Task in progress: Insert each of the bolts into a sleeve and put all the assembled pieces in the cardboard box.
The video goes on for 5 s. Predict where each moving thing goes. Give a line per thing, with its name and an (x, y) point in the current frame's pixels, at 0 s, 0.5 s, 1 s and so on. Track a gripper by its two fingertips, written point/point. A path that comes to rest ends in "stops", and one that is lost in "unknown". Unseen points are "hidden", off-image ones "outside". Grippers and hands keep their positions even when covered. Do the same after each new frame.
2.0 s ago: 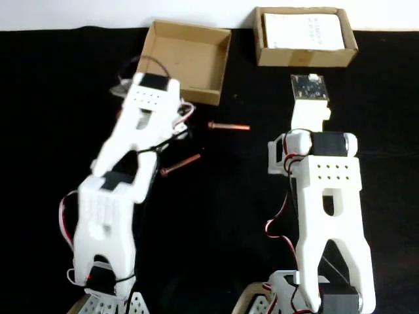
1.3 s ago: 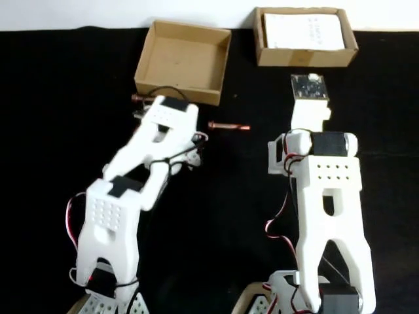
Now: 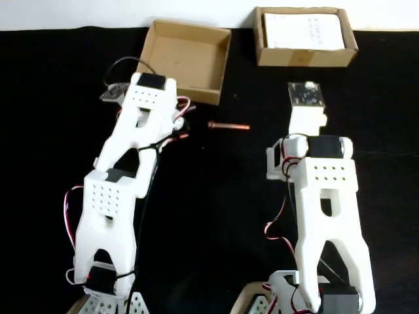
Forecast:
copper bolt: (168, 141) (168, 141) (167, 143) (166, 147) hidden (161, 181) (161, 181) (161, 181) (163, 182) (161, 152) (136, 102)
left gripper: (155, 136)/(163, 146) (157, 136)/(164, 145) (158, 138)/(163, 147) (158, 145)/(162, 153) (155, 156)/(165, 161) (152, 161)/(172, 168) (149, 162)/(175, 171) (148, 165)/(176, 173) (156, 170)/(173, 176) (159, 141)/(170, 144) (129, 102)/(144, 105)
right gripper: (295, 152)/(307, 152) (295, 150)/(307, 150) (295, 150)/(307, 150) (295, 150)/(307, 150) (295, 149)/(307, 149) (296, 143)/(308, 143) (296, 143)/(308, 143) (297, 142)/(308, 142) (297, 141)/(309, 141) (301, 142)/(314, 142) (280, 142)/(295, 142)

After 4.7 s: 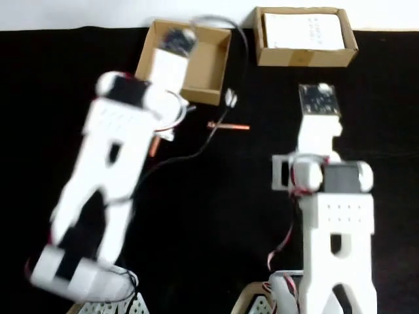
copper bolt: (159, 132) (120, 82) (167, 88) (196, 99) (219, 111) (228, 122) (237, 134) (226, 106) (212, 67) (203, 56) hidden
black sleeve: hidden (272, 139) (222, 146) (218, 144) (226, 139) (232, 139) (237, 139) (226, 107) (211, 67) (203, 55) hidden
left gripper: (156, 120)/(168, 123) (110, 91)/(128, 93) (156, 94)/(176, 97) (186, 103)/(204, 106) (211, 113)/(227, 116) (209, 119)/(227, 129) (207, 125)/(227, 141) (177, 140)/(195, 152) (140, 156)/(155, 163) (121, 168)/(134, 172) (112, 176)/(124, 177)
right gripper: (304, 143)/(317, 143) (264, 142)/(280, 141) (215, 151)/(229, 144) (212, 148)/(225, 141) (219, 143)/(233, 137) (225, 143)/(239, 138) (230, 143)/(245, 139) (219, 111)/(234, 108) (204, 72)/(218, 69) (196, 60)/(209, 58) (194, 59)/(211, 58)

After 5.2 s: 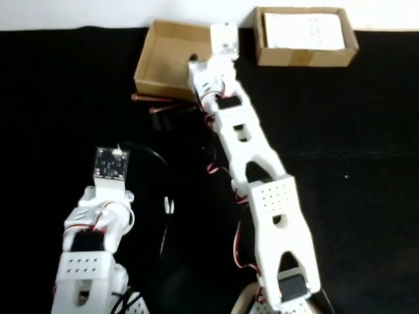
left gripper: (107, 178)/(120, 179) (98, 180)/(110, 180) (76, 185)/(90, 183) (80, 184)/(94, 182) (80, 185)/(94, 183) (81, 186)/(94, 184) (81, 186)/(94, 184) (81, 186)/(94, 184) (81, 186)/(94, 184) (81, 186)/(94, 184) (80, 176)/(95, 174)
right gripper: (193, 58)/(214, 56) (187, 59)/(211, 54) (166, 108)/(187, 100) (164, 122)/(182, 114) (164, 123)/(181, 117) (165, 124)/(181, 118) (171, 131)/(185, 125) (179, 147)/(191, 142) (183, 161)/(195, 155) (183, 162)/(194, 157) (210, 147)/(221, 143)

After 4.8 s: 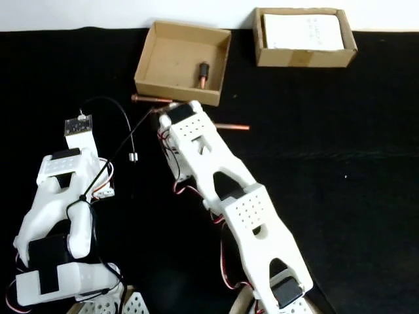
left gripper: (81, 186)/(94, 184) (80, 162)/(95, 159) (146, 141)/(159, 137) (213, 120)/(223, 115) (205, 133)/(215, 126) (204, 135)/(215, 130) (208, 128)/(218, 122) (211, 132)/(222, 126) (209, 133)/(221, 129) (212, 125)/(224, 120) (197, 134)/(208, 127)
right gripper: (184, 160)/(195, 155) (248, 128)/(261, 126) (274, 156)/(287, 155) (301, 183)/(313, 185) (293, 179)/(307, 181) stops

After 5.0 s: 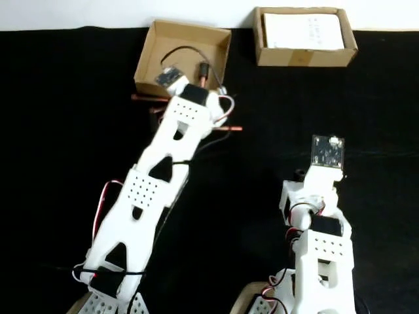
copper bolt: (221, 128) (221, 148) (209, 166) (219, 172) (219, 172) (218, 172) (223, 157) (238, 121) (209, 121) (204, 133) (219, 132)
black sleeve: (300, 176) (300, 176) (300, 176) (300, 176) (300, 176) (300, 176) (300, 174) (301, 169) (257, 173) (220, 178) (215, 179)
left gripper: (197, 134)/(208, 127) (201, 143)/(211, 136) (200, 146)/(211, 148) (213, 149)/(225, 154) (212, 157)/(230, 162) (214, 160)/(227, 164) (220, 148)/(231, 152) (230, 115)/(242, 123) (199, 122)/(213, 128) (195, 137)/(210, 142) (210, 136)/(225, 141)
right gripper: (293, 179)/(307, 181) (293, 179)/(307, 181) (293, 179)/(307, 181) (293, 179)/(307, 181) (293, 179)/(307, 181) (293, 179)/(307, 181) (293, 176)/(307, 178) (293, 171)/(309, 172) (250, 176)/(265, 174) (214, 182)/(227, 176) (209, 183)/(222, 176)

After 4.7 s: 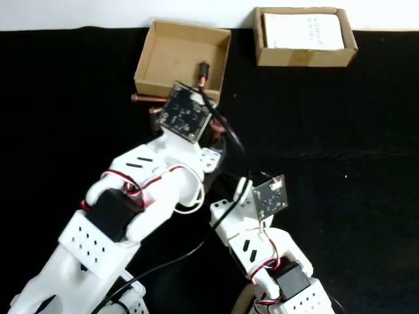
copper bolt: (216, 134) (221, 130) (229, 132) (229, 141) (233, 135) (236, 138) (235, 139) (226, 143) (225, 136) (226, 141) (219, 142)
black sleeve: (215, 179) (215, 179) (215, 179) (215, 179) (220, 175) hidden (220, 175) (220, 175) (218, 178) (209, 192) (206, 200)
left gripper: (208, 138)/(222, 143) (212, 134)/(227, 140) (220, 135)/(235, 141) (220, 145)/(234, 151) (224, 139)/(238, 145) (227, 139)/(241, 147) (225, 141)/(240, 148) (216, 146)/(231, 154) (214, 141)/(229, 148) (216, 145)/(230, 151) (210, 145)/(225, 151)
right gripper: (209, 183)/(222, 176) (209, 183)/(222, 176) (209, 183)/(222, 176) (209, 183)/(222, 176) (213, 180)/(227, 173) (212, 180)/(225, 173) (213, 180)/(226, 173) (213, 180)/(227, 173) (212, 183)/(225, 175) (203, 197)/(216, 189) (200, 205)/(212, 196)

